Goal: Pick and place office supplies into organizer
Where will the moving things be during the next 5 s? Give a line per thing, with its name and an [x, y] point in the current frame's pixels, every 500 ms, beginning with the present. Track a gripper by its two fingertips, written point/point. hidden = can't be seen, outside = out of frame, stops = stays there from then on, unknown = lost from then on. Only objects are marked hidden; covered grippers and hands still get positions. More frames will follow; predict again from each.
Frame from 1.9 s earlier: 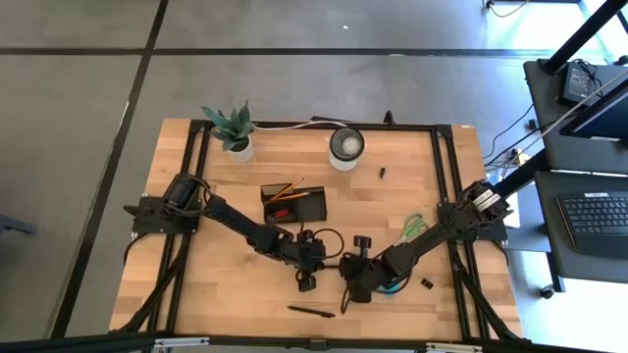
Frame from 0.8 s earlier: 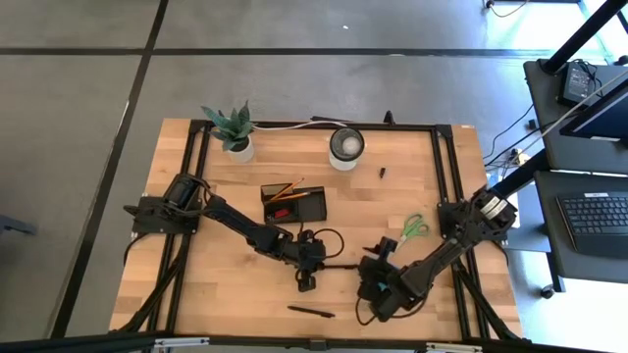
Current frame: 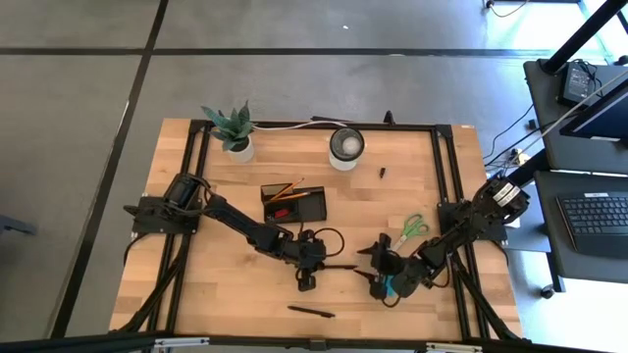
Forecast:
black pen: [335, 267] [335, 266] [335, 265] [336, 262] [336, 260] [335, 258] [332, 259] [334, 244] [338, 227] [325, 204] [298, 192]
robot's left gripper: [319, 267]/[319, 269] [320, 264]/[320, 265] [320, 263]/[320, 264] [321, 260]/[321, 261] [323, 257]/[323, 258] [324, 254]/[325, 259] [316, 249]/[316, 255] [288, 232]/[290, 237] [276, 236]/[278, 240] [256, 249]/[257, 253] [255, 249]/[256, 253]
robot's right gripper: [354, 272]/[357, 254] [353, 273]/[354, 255] [355, 270]/[356, 254] [357, 268]/[356, 258] [358, 263]/[358, 258] [358, 262]/[358, 259] [357, 263]/[357, 260] [358, 259]/[358, 256] [355, 242]/[355, 239] [331, 197]/[330, 194] [311, 188]/[310, 186]

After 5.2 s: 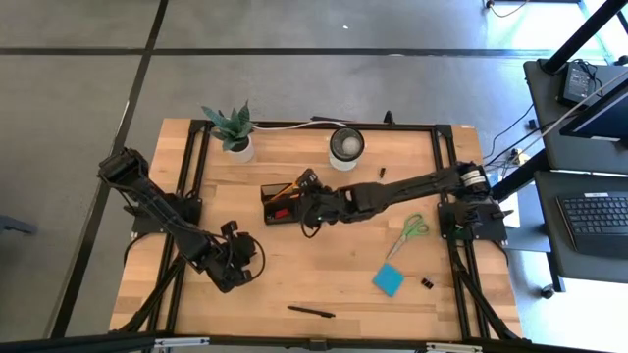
robot's left gripper: [255, 249]/[256, 253] [256, 248]/[257, 252] [256, 248]/[257, 252] [254, 246]/[256, 250] [254, 246]/[255, 249] [262, 250]/[263, 253] [284, 284]/[283, 289] [288, 307]/[287, 311] [288, 302]/[286, 311] [292, 307]/[290, 313] [292, 307]/[292, 307]
robot's right gripper: [305, 189]/[304, 187] [302, 180]/[300, 178] [301, 183]/[299, 181] [300, 186]/[298, 185] [298, 188]/[293, 183] [304, 215]/[301, 207] [324, 279]/[321, 270] [331, 291]/[330, 282] [332, 302]/[332, 292] [333, 305]/[334, 295] [340, 318]/[340, 308]

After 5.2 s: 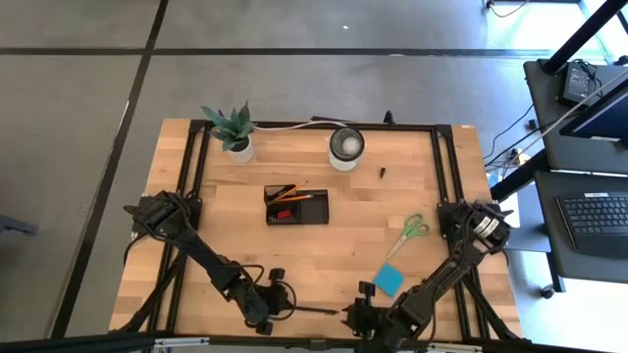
black pen: [314, 310] [315, 309] [315, 309] [315, 306] [315, 291] [315, 276] [312, 256] [303, 229] [295, 202] [290, 191] [287, 191]
robot's left gripper: [291, 306]/[291, 306] [291, 306]/[291, 306] [291, 306]/[291, 306] [291, 306]/[291, 306] [292, 306]/[292, 306] [279, 304]/[277, 310] [263, 296]/[262, 302] stops
robot's right gripper: [341, 320]/[342, 310] [334, 314]/[335, 304] [329, 316]/[330, 306] [329, 315]/[330, 305] [329, 312]/[329, 308] [333, 300]/[334, 296] [316, 241]/[316, 237] [310, 189]/[311, 185] [305, 192]/[305, 189] [301, 194]/[301, 191] [297, 194]/[297, 189]

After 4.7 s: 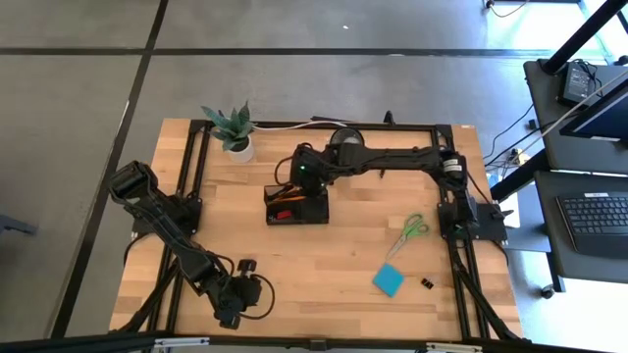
robot's left gripper: [257, 298]/[256, 305] [259, 297]/[257, 303] [259, 297]/[257, 303] [259, 297]/[257, 303] [263, 292]/[262, 298] [267, 287]/[266, 293] [269, 285]/[269, 291] [272, 283]/[272, 289] stops
robot's right gripper: [300, 195]/[300, 191] [297, 194]/[297, 189] [297, 194]/[297, 190] [296, 195]/[296, 190] [298, 196]/[298, 191] [302, 198]/[303, 189] [345, 202]/[345, 191] [399, 257]/[403, 246] [420, 277]/[425, 270] [425, 280]/[430, 274] [425, 282]/[430, 276]

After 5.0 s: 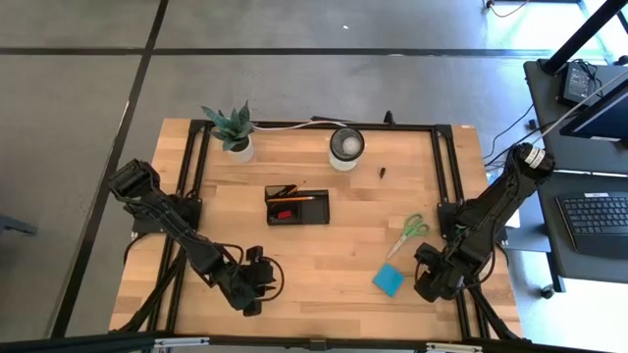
black binder clip: hidden hidden hidden hidden hidden [388, 274] [320, 240] [287, 229] [287, 224] [286, 218] [288, 215]
robot's right gripper: [425, 283]/[430, 277] [428, 284]/[432, 279] [426, 286]/[429, 281] [427, 286]/[428, 284] [428, 288]/[428, 288] [391, 274]/[391, 273] [323, 239]/[323, 239] [287, 228]/[287, 228] [287, 216]/[287, 215] stops

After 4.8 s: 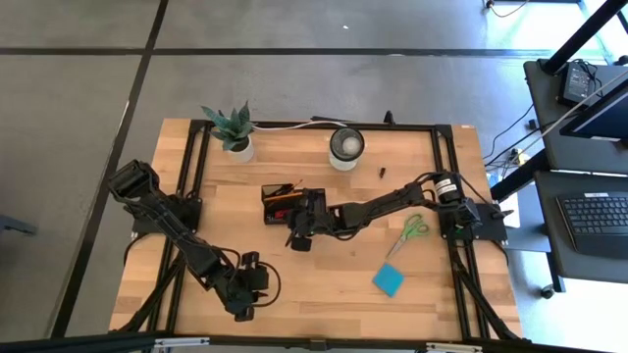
robot's right gripper: [288, 216]/[289, 214] [295, 234]/[296, 227] [363, 215]/[370, 203] [380, 174]/[393, 169] [378, 170]/[389, 168] [376, 173]/[386, 170] [378, 174]/[384, 172] [380, 175]/[383, 174] [381, 175]/[382, 174] [392, 189]/[393, 188] [357, 224]/[358, 223]

